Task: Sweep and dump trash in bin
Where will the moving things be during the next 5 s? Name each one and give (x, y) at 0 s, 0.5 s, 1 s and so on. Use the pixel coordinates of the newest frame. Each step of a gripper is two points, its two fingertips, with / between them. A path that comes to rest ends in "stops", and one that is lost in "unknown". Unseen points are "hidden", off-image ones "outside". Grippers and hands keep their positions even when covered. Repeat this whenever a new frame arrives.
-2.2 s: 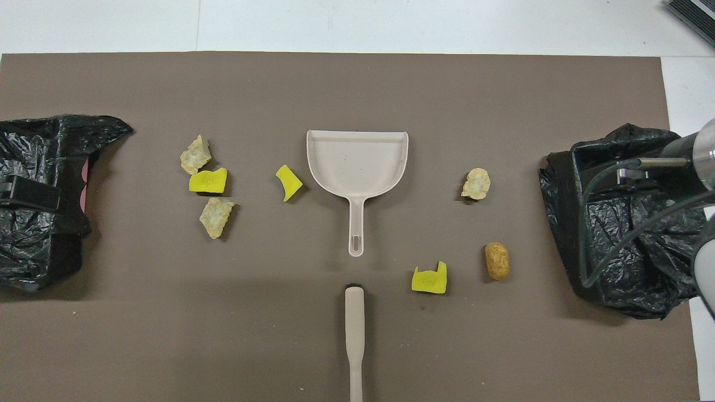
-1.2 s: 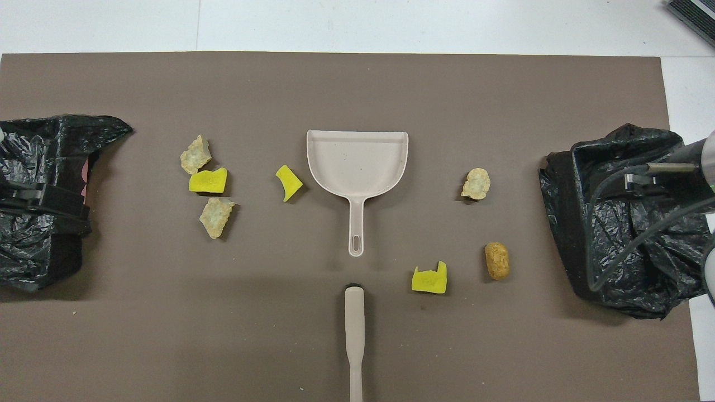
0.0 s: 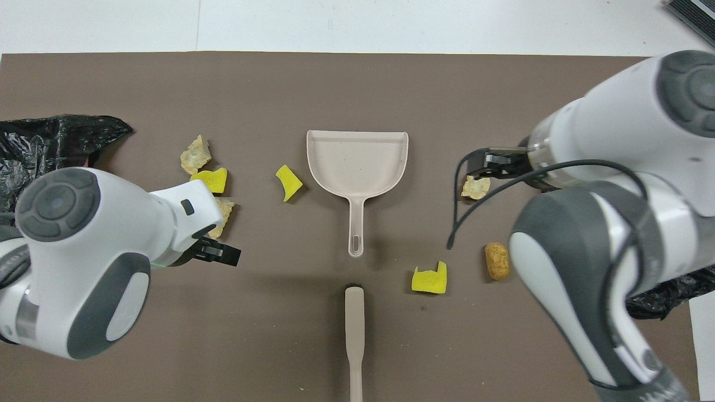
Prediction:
beige dustpan: (357, 179) (357, 179) (357, 179) (359, 179) (358, 174) (358, 157) (369, 160) (383, 186) (370, 199) (362, 202) (357, 202)
beige hand brush: (354, 348) (354, 348) (354, 348) (354, 348) (354, 348) (354, 348) (356, 350) (361, 354) (328, 326) (263, 281) (210, 243)
robot's left gripper: (231, 256)/(184, 244) (277, 308)/(236, 292) (342, 369)/(300, 353) (370, 382)/(328, 368) (367, 382)/(333, 369) (364, 382)/(338, 371) (363, 383)/(337, 372) (351, 384)/(340, 379) (328, 354)/(315, 352) (271, 303)/(258, 302) (188, 251)/(175, 250)
robot's right gripper: (520, 178)/(467, 173) (422, 192)/(377, 186) (377, 218)/(337, 213) (368, 225)/(351, 223) (367, 219)/(353, 219) (413, 183)/(401, 190) (434, 178)/(429, 191) (437, 175)/(438, 189) (421, 186)/(422, 200) (419, 192)/(419, 205) (413, 195)/(412, 209)

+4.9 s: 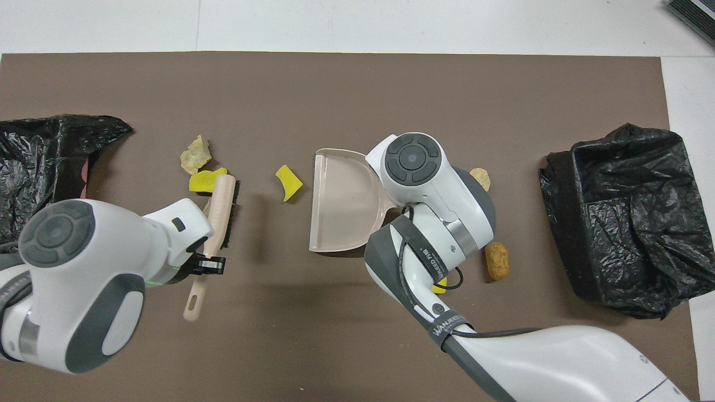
beige dustpan: (357, 202) (357, 202) (351, 202) (349, 203) (349, 203) (349, 203) (349, 203) (346, 207) (344, 210) (345, 209) (355, 195)
beige hand brush: (211, 245) (207, 239) (143, 195) (203, 200) (295, 231) (266, 231) (214, 232) (233, 246) (280, 261) (321, 263) (270, 252)
pale bread chunk: (195, 155) (195, 155) (195, 155) (236, 159) (331, 168) (332, 168) (332, 168) (328, 172) (325, 175) (326, 174) (337, 159)
bread chunk with striped crust: hidden (216, 217) (216, 217) (220, 219) hidden hidden (236, 226) (257, 219) (298, 210) (335, 203) (329, 190)
yellow sponge piece: (208, 180) (208, 180) (208, 180) (238, 192) (323, 233) (347, 227) (347, 227) (347, 230) (350, 227) (356, 218) (356, 213)
small yellow sponge wedge: (289, 182) (289, 182) (289, 182) (289, 182) (354, 184) (359, 189) (359, 189) (356, 192) (354, 191) (353, 186) (358, 177)
robot's left gripper: (209, 263)/(196, 262) (135, 217)/(122, 216) (174, 215)/(162, 214) (258, 236)/(247, 234) (317, 259)/(306, 256) (263, 251)/(251, 250) (193, 260)/(180, 262) (225, 274)/(213, 276) (307, 283)/(295, 284) (322, 279)/(311, 279) (276, 271)/(264, 272)
robot's right gripper: (414, 195)/(413, 208) (411, 195)/(410, 209) (406, 196)/(405, 210) (406, 196)/(405, 210) (406, 196)/(405, 210) (405, 194)/(404, 208) (402, 193)/(403, 207) (400, 195)/(401, 209) (401, 195)/(401, 209) (402, 194)/(403, 208) (413, 184)/(413, 198)

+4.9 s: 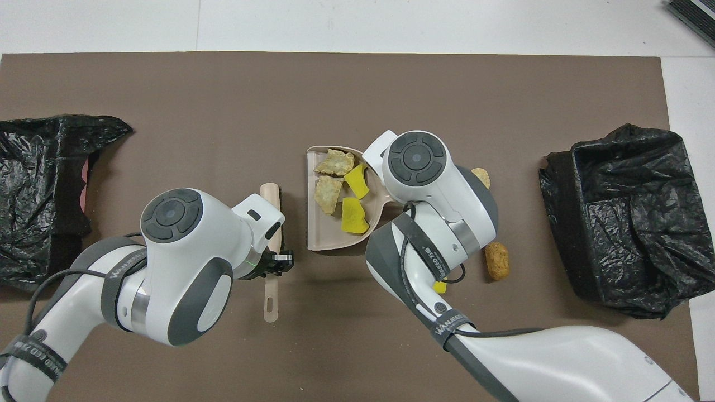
beige dustpan: (353, 198) (375, 174) (446, 165) (634, 187) (670, 220) (668, 229) (676, 235) (682, 236) (698, 233) (670, 217) (576, 178)
beige hand brush: (270, 250) (276, 269) (305, 307) (323, 333) stops
pale bread chunk: (335, 162) (359, 137) (428, 125) (608, 145) (643, 179) (641, 190) (618, 203) (614, 208) (616, 211) (618, 213) hidden
bread chunk with striped crust: (327, 193) (349, 169) (421, 161) (609, 189) (649, 219) (642, 228) (608, 238) (603, 240) (603, 240) (603, 240) hidden
yellow sponge piece: (354, 216) (373, 195) (445, 187) (637, 208) (687, 234) (686, 241) (639, 252) (629, 258) (635, 265) (635, 266) hidden
small yellow sponge wedge: (356, 180) (380, 159) (452, 149) (639, 168) (679, 194) (677, 202) (653, 217) (648, 226) (645, 234) (651, 234) hidden
robot's left gripper: (277, 269)/(265, 270) (297, 304)/(284, 306) (330, 355)/(317, 356) (337, 351)/(311, 356) (303, 271)/(264, 289) (235, 211)/(190, 222) (146, 173)/(98, 174) (69, 177)/(17, 183) (62, 175)/(6, 187) (61, 187)/(1, 197) (50, 195)/outside
robot's right gripper: (411, 186)/(411, 200) (458, 162)/(456, 177) (585, 150)/(584, 166) outside outside outside outside outside outside outside (610, 176)/(600, 194)

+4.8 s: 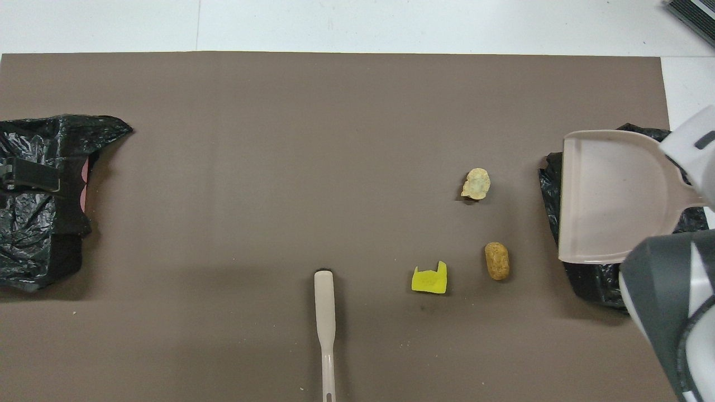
beige dustpan: (631, 198) (490, 149) (402, 141) (336, 154) (314, 162) stops
robot's left gripper: (54, 192)/outside (48, 196)/outside (57, 204)/outside (61, 207)/outside (63, 211)/outside (71, 213)/(6, 213) (95, 207)/(33, 205) (162, 182)/(108, 177) (250, 176)/(203, 174) (316, 187)/(272, 187) (336, 210)/(296, 210)
robot's right gripper: (664, 185)/(658, 205) (524, 173)/(511, 186) (408, 184)/(392, 188) (339, 195)/(324, 195) (322, 205)/(307, 204) (330, 202)/(306, 202) (342, 214)/(297, 215) (353, 281)/(306, 285) (352, 349)/(307, 352) (351, 373)/(308, 375) (335, 377)/(318, 378)

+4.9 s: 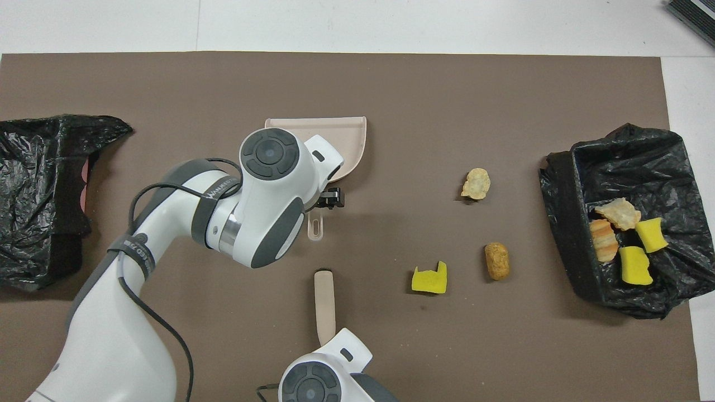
beige dustpan: (315, 165) (315, 165) (314, 165) (296, 148) (279, 138) (278, 155) (292, 194) (309, 221) (315, 237) stops
beige hand brush: (325, 333) (322, 334) (342, 318) (425, 288) (493, 277) (512, 285) (496, 299) (460, 295) (421, 286) (372, 281) (354, 275)
notched yellow sponge piece: (429, 279) (429, 279) (429, 279) (429, 279) (429, 279) (429, 279) (429, 279) (421, 280) (395, 281) (351, 280) (331, 276)
small brown potato: (496, 260) (496, 260) (496, 260) hidden hidden (495, 260) (483, 260) (448, 255) (412, 245) (347, 235) (316, 229)
robot's left gripper: (335, 210)/(295, 210) (327, 205)/(296, 206) (318, 203)/(304, 204) (290, 187)/(275, 186) (234, 175)/(224, 165) (220, 177)/(219, 163) (242, 213)/(242, 199) (252, 235)/(252, 221) (258, 246)/(258, 232) stops
robot's right gripper: (338, 377)/(316, 377) (329, 379)/(317, 379) (366, 348)/(354, 346) (446, 323)/(433, 318) (499, 313)/(487, 307) (521, 331)/(508, 327) (489, 339)/(477, 336) (441, 343)/(429, 339) (402, 318)/(391, 314) (361, 321)/(350, 318) (347, 317)/(335, 315)

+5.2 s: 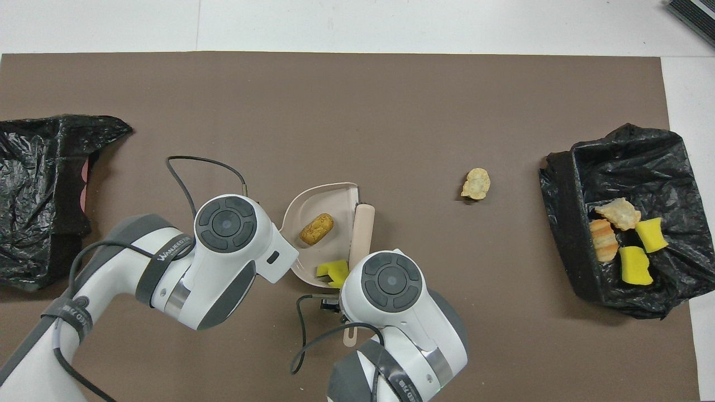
beige dustpan: (314, 236) (308, 229) (302, 209) (316, 198) (340, 219) (334, 225) (324, 220) (314, 213) (246, 166) (164, 164) (108, 176)
beige hand brush: (359, 271) (389, 239) (472, 189) (515, 184) (483, 202) (419, 226) (399, 233) (379, 240) (370, 315) (362, 354) (365, 355)
notched yellow sponge piece: (333, 272) (328, 266) (326, 243) (344, 233) (368, 252) (363, 260) (345, 255) (326, 250) (257, 208) (171, 207) (111, 219)
small brown potato: (316, 228) (309, 221) (301, 201) (315, 193) (338, 213) (333, 221) (323, 215) (312, 209) (246, 161) (166, 158) (112, 170)
small croissant end: (476, 184) (476, 184) hidden (476, 184) (455, 189) (393, 218) (366, 222) (339, 224) (276, 181) (196, 180) (140, 193)
robot's left gripper: (258, 245)/(257, 231) (251, 240)/(249, 226) (246, 224)/(243, 211) (261, 218)/(258, 204) (285, 239)/(282, 225) (281, 249)/(276, 235) (270, 242)/(266, 229) (244, 217)/(241, 204) (183, 183)/(180, 167) (83, 178)/(82, 162) outside
robot's right gripper: (359, 310)/(347, 309) (400, 276)/(388, 277) (488, 221)/(475, 223) (530, 213)/(518, 215) (500, 228)/(488, 230) (432, 258)/(421, 261) (398, 281)/(387, 285) (408, 291)/(395, 293) (385, 366)/(372, 366) (373, 400)/(361, 400) (382, 396)/(358, 397)

